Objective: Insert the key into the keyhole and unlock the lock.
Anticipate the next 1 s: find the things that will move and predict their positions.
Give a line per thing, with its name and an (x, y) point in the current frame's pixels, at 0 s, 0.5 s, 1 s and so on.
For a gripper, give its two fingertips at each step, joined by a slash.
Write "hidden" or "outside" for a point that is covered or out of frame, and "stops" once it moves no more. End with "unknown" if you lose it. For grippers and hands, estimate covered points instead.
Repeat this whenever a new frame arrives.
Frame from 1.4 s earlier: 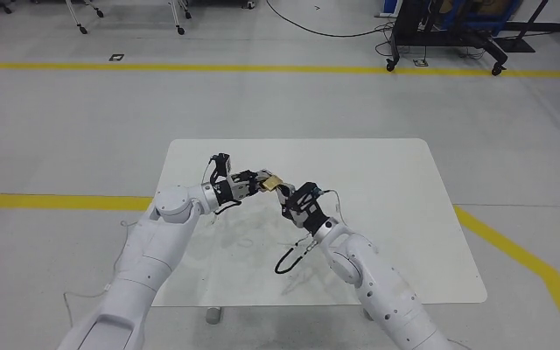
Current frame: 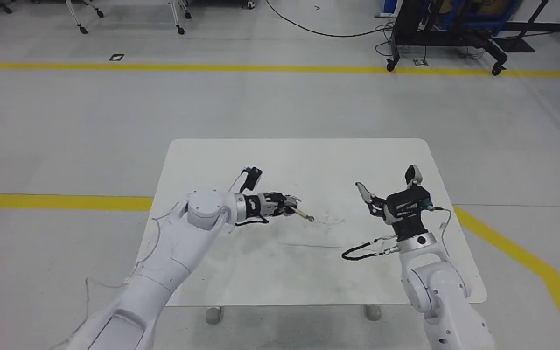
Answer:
brass padlock: (297, 211) (299, 220) (296, 229)
robot's left gripper: (298, 201)/(298, 201) (302, 215)/(302, 214) (283, 217)/(310, 198)

